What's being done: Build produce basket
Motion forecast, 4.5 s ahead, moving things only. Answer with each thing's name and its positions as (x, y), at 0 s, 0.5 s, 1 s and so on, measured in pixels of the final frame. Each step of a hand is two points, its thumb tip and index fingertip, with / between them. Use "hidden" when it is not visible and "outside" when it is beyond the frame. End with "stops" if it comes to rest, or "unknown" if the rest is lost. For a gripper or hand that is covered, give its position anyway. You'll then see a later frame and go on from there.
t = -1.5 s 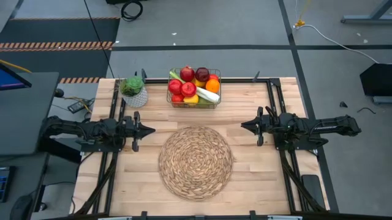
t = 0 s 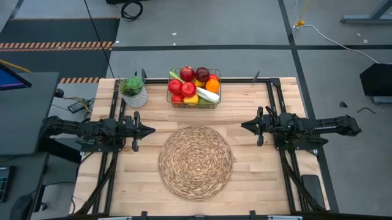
human hand: outside outside outside outside outside (1, 215)/(10, 202) (2, 215)/(13, 200) (3, 215)/(17, 198) stops

